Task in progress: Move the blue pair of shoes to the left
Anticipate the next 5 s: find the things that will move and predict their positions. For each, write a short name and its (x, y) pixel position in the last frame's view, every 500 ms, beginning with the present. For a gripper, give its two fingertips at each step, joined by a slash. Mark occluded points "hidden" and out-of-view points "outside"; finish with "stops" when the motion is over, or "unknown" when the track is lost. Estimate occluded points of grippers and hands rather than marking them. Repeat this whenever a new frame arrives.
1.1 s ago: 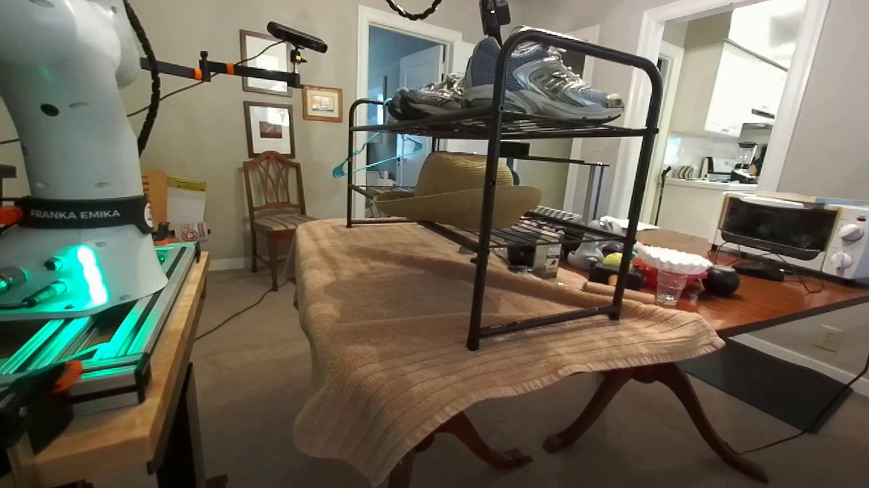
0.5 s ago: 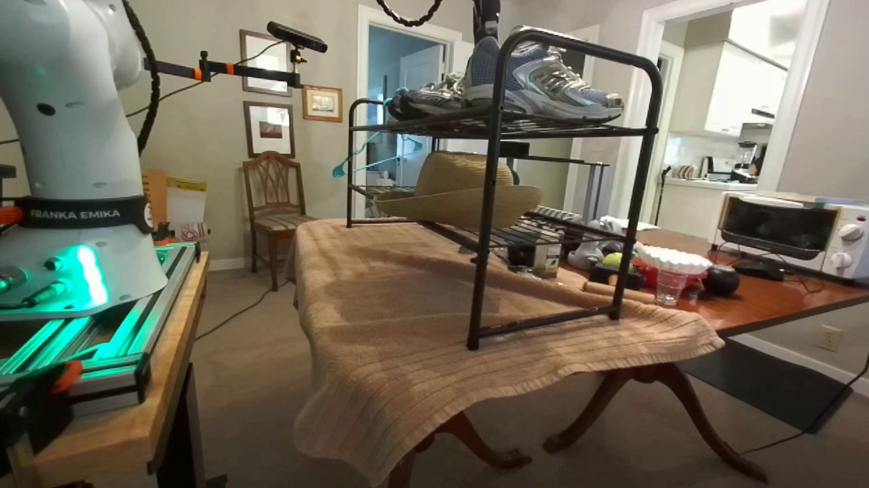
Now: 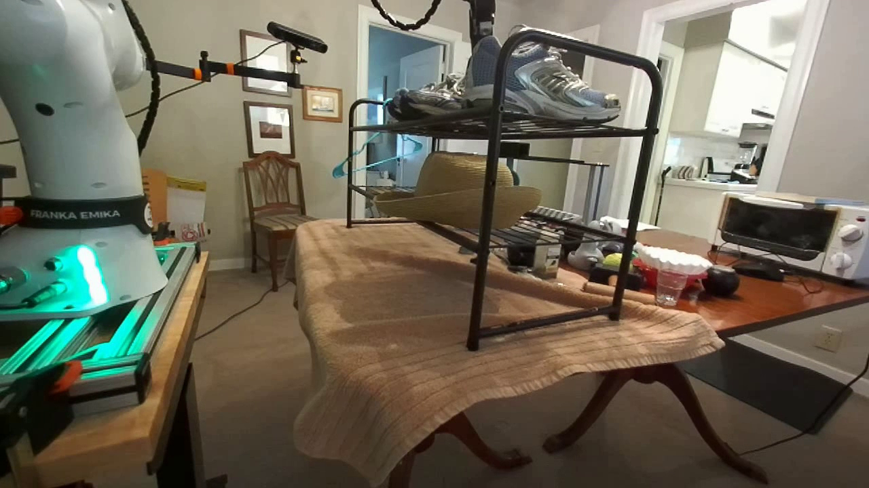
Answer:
blue and silver sneaker: (536, 85) (534, 85) (534, 85) (533, 84) (525, 80) (524, 66) (504, 35) (487, 35) (471, 34) (458, 39) (452, 54)
gripper: (487, 55)/(482, 76) (500, 49)/(493, 72) (505, 67)/(492, 89) (507, 91)/(499, 101) (502, 82)/(500, 84) (503, 69)/(501, 71) (489, 35)/(487, 38) (472, 27)/(470, 30) (454, 32)/(452, 34) (446, 40)/(443, 43) (441, 57)/(438, 58)

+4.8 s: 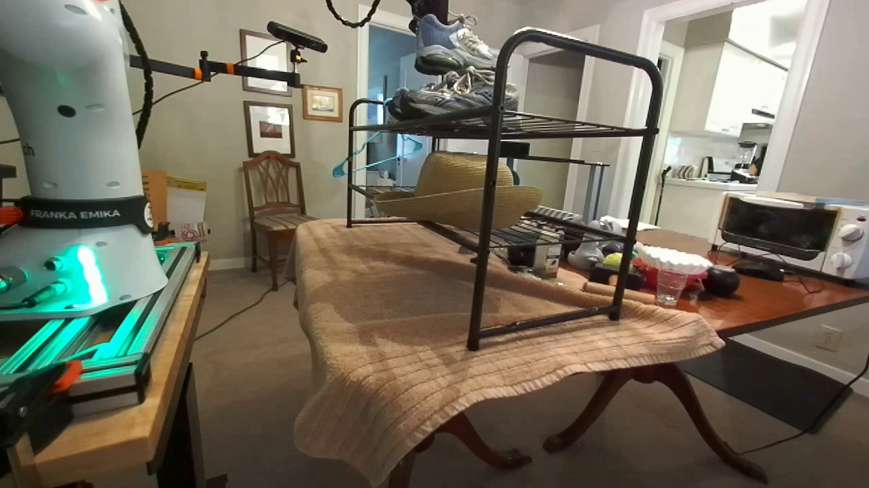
blue and silver sneaker: (455, 47) (448, 63) (443, 74) (439, 81) (435, 86) (432, 91) (430, 94) stops
gripper: (443, 50)/(440, 52) (436, 64)/(434, 66) (432, 76)/(429, 77) (429, 84)/(427, 86) (426, 89)/(424, 90) (422, 96)/(419, 97) (420, 98)/(418, 99) (424, 95)/(409, 100) (429, 89)/(408, 98) (429, 82)/(408, 91) (434, 54)/(413, 66)

